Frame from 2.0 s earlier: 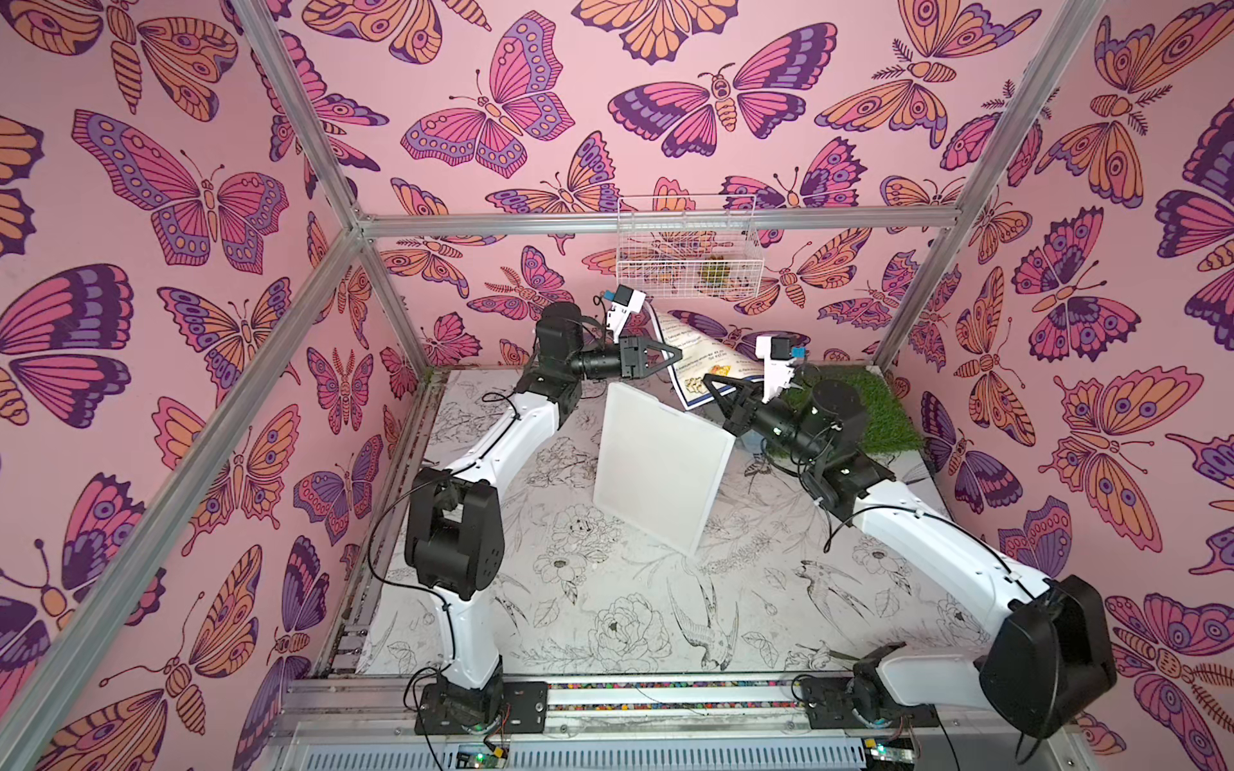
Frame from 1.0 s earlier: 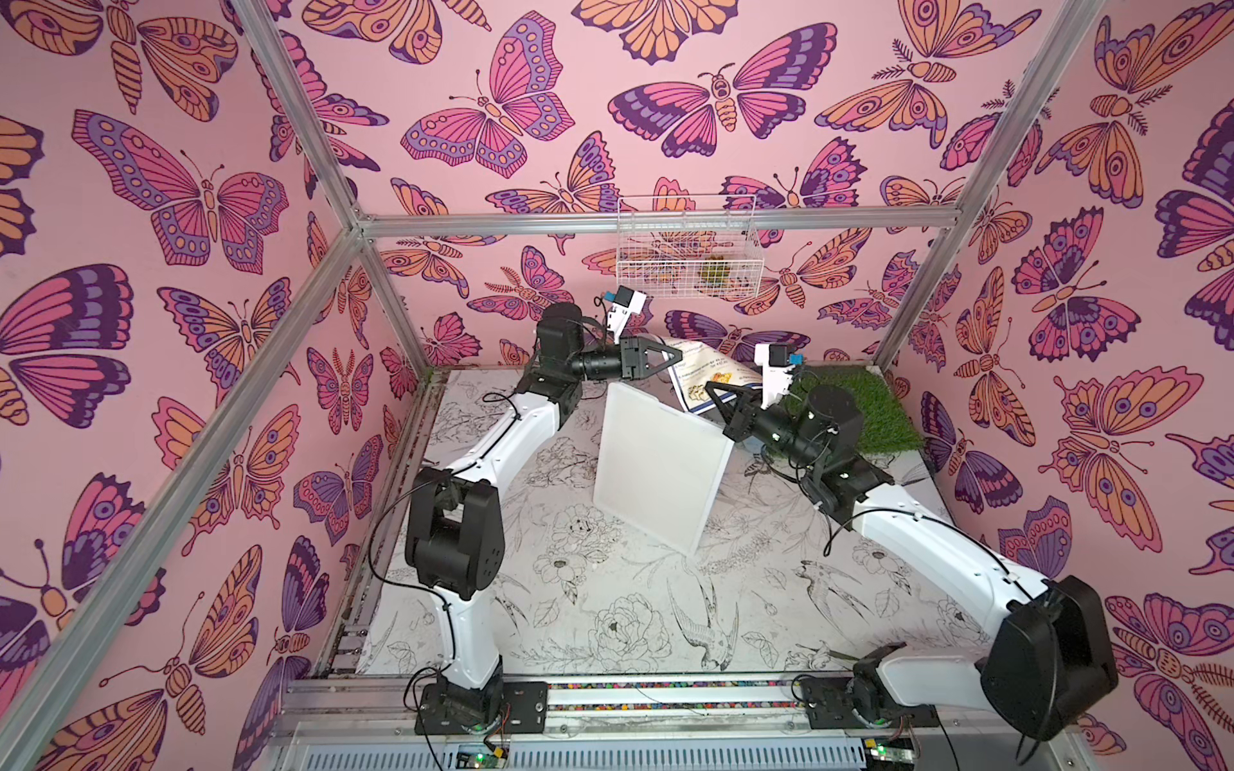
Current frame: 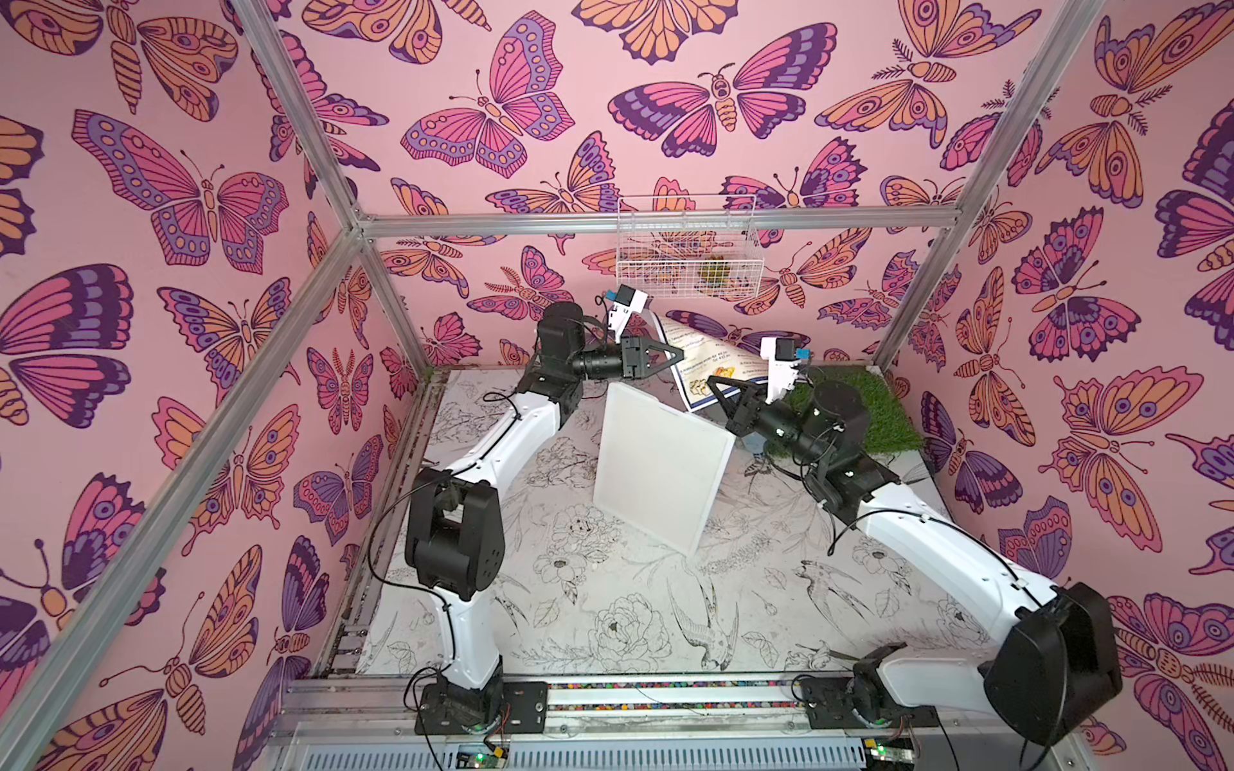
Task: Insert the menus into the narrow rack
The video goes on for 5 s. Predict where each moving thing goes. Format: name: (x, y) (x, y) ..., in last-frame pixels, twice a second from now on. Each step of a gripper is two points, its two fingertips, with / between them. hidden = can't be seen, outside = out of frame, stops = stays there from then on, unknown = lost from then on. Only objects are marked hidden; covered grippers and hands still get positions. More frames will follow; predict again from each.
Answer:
dim sum menu sheet: (713, 364) (715, 367) (715, 366) (717, 372) (718, 375) (719, 377) (719, 375) (719, 384) stops

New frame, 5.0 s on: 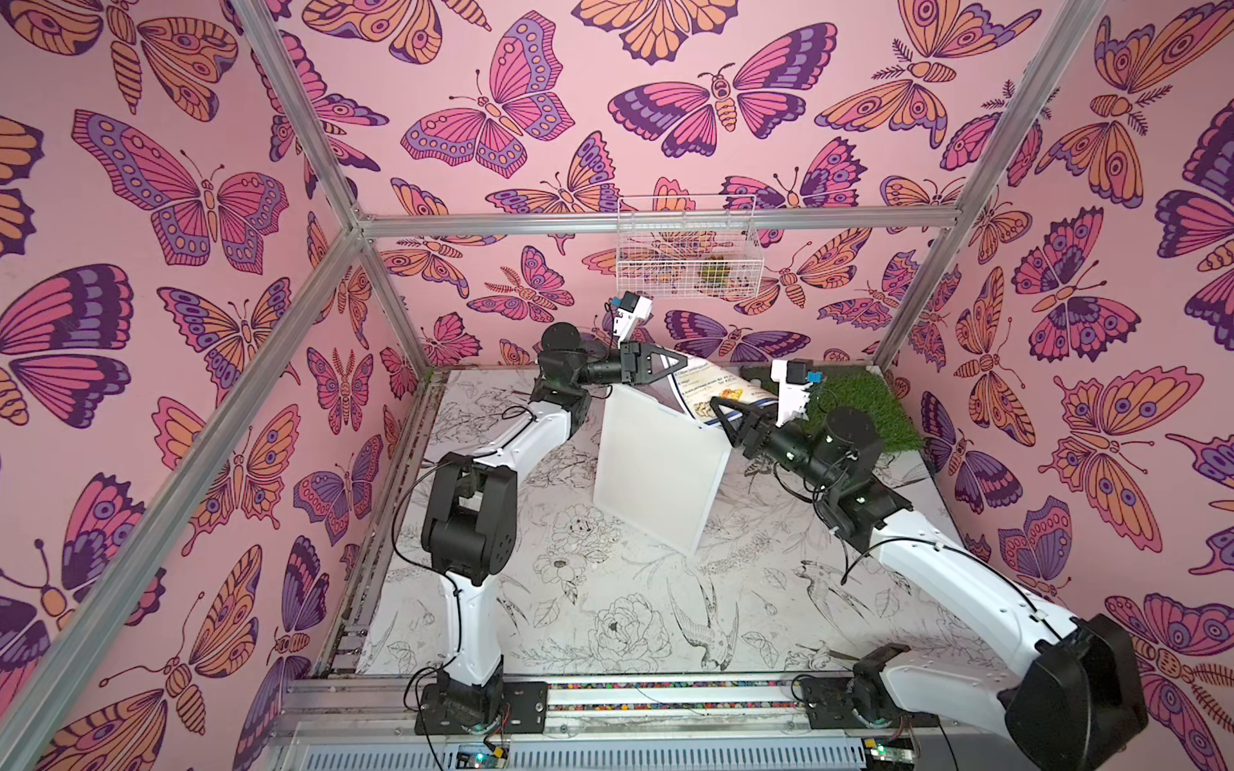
right gripper: (712, 397)/(710, 401) (713, 397)/(712, 401) (725, 391)/(723, 397) (713, 397)/(712, 401) (708, 397)/(706, 403) (710, 399)/(708, 403) (713, 399)/(711, 403) (720, 394)/(719, 399) (738, 383)/(736, 389) stops

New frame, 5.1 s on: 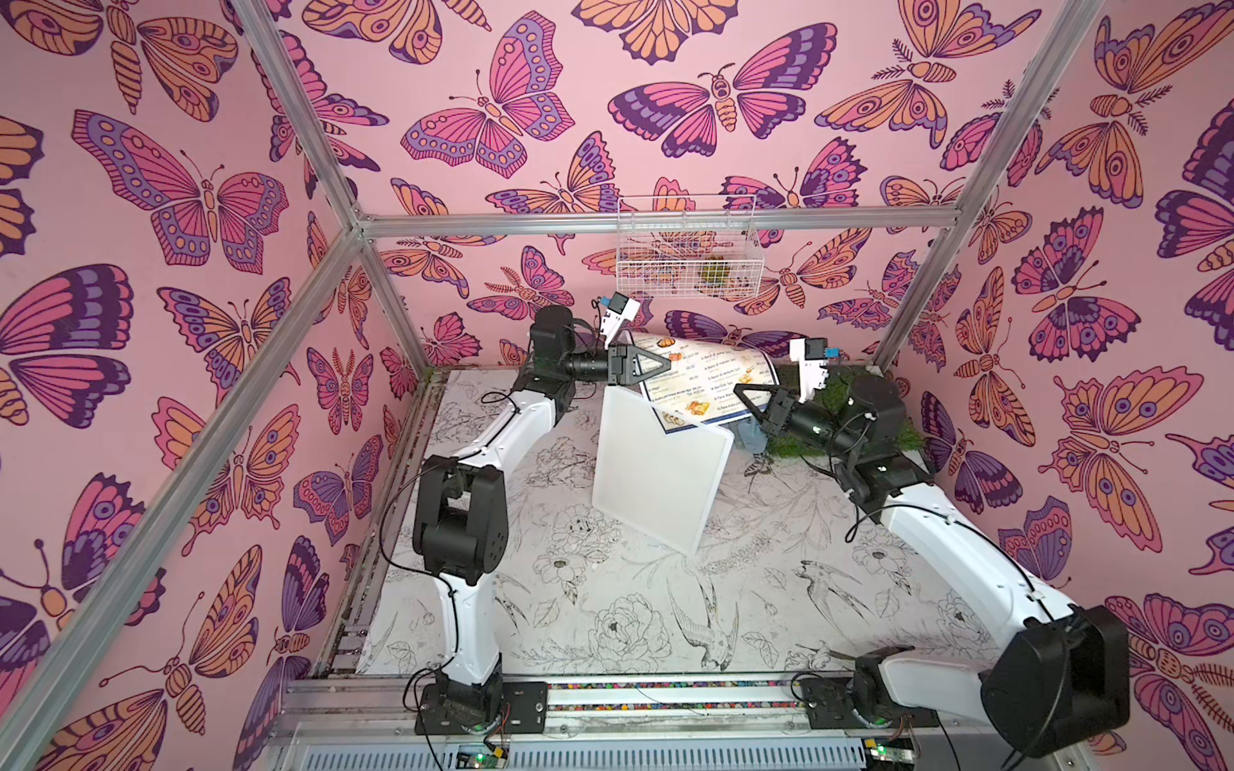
dim sum menu sheet: (702, 378) (694, 372) (678, 372) (675, 368) (675, 389) (675, 393) (675, 391) (678, 388) (678, 375) (677, 362) (670, 364)
left gripper: (671, 360)/(671, 366) (667, 361)/(667, 367) (656, 355)/(656, 361) (642, 350)/(642, 356) (634, 349)/(634, 355) stops
right gripper: (735, 384)/(733, 389) (724, 386)/(722, 391) (708, 397)/(706, 401) (709, 399)/(707, 405) (711, 404)/(709, 410) (708, 392)/(706, 398) (709, 382)/(707, 388) (710, 374)/(708, 380) stops

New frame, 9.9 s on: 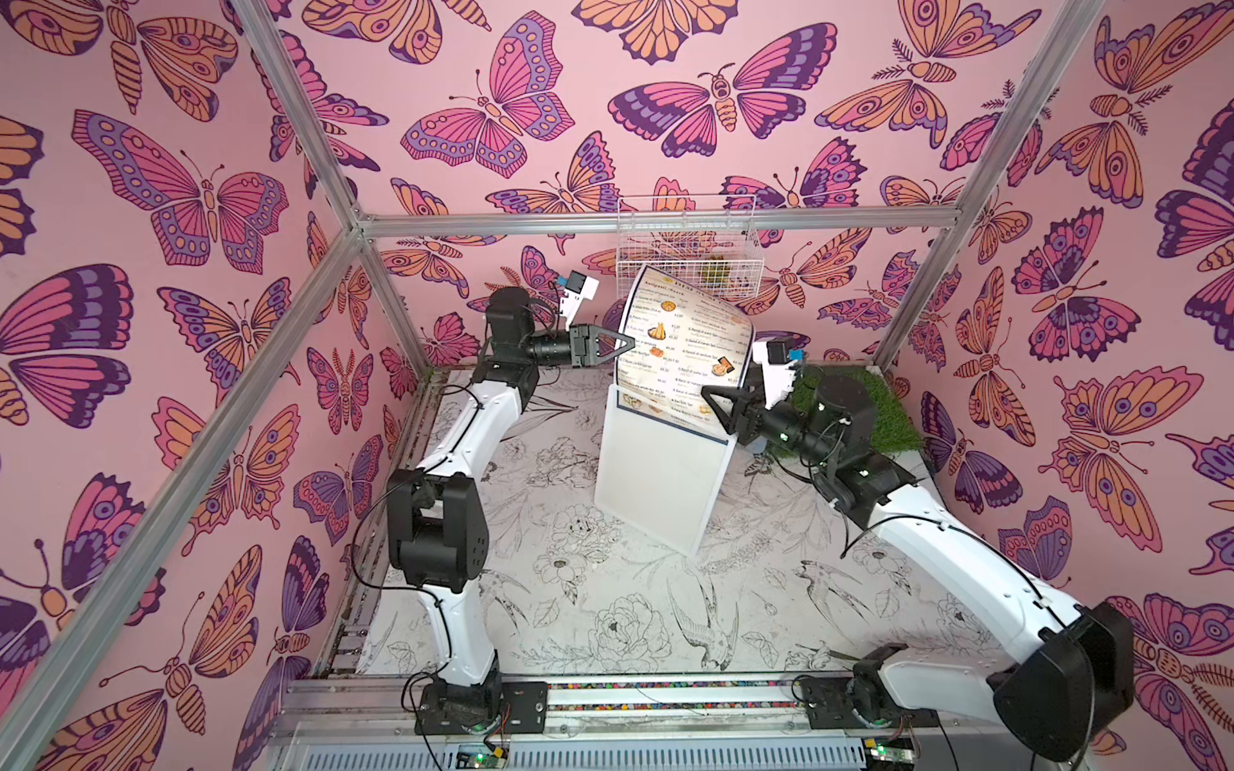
dim sum menu sheet: (683, 355) (686, 355) (688, 368) (688, 376) (689, 363) (690, 372) (688, 377) (686, 383) (683, 390) stops

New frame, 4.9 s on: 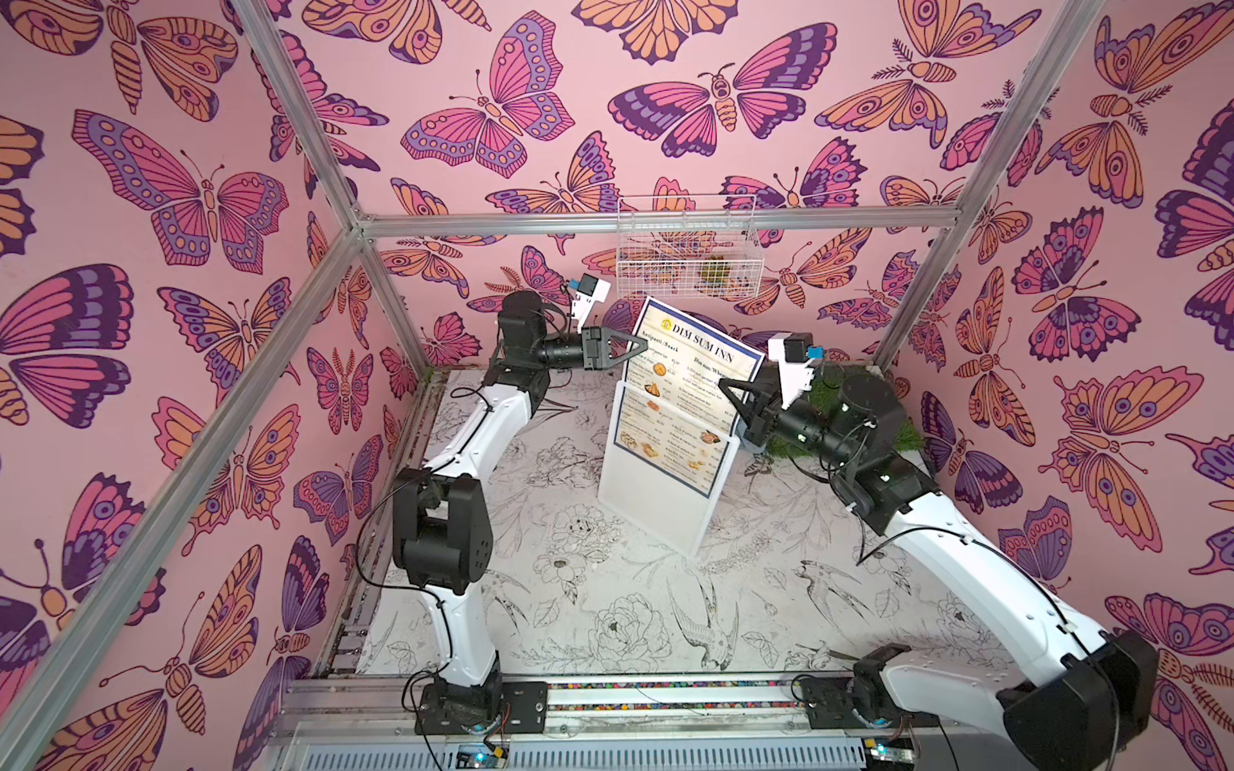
dim sum menu sheet: (683, 395) (677, 412) (675, 424) (673, 432) (671, 441) (669, 447) (669, 447) (669, 447) (669, 451) (667, 456) (665, 462)
left gripper: (648, 339)/(648, 347) (648, 337)/(648, 345) (644, 333)/(644, 341) (643, 333)/(643, 341) (641, 332)/(641, 340) (639, 331)/(639, 339) (635, 328)/(635, 336) (626, 335)/(624, 342) (614, 352)/(610, 359) stops
right gripper: (719, 378)/(717, 384) (715, 395)/(713, 401) (710, 405)/(708, 411) (713, 395)/(711, 401) (710, 404)/(708, 410) (710, 401)/(708, 407) (720, 367)/(718, 373) (688, 349)/(690, 357) (681, 383)/(685, 389) (679, 393)/(683, 398) (675, 400)/(679, 406)

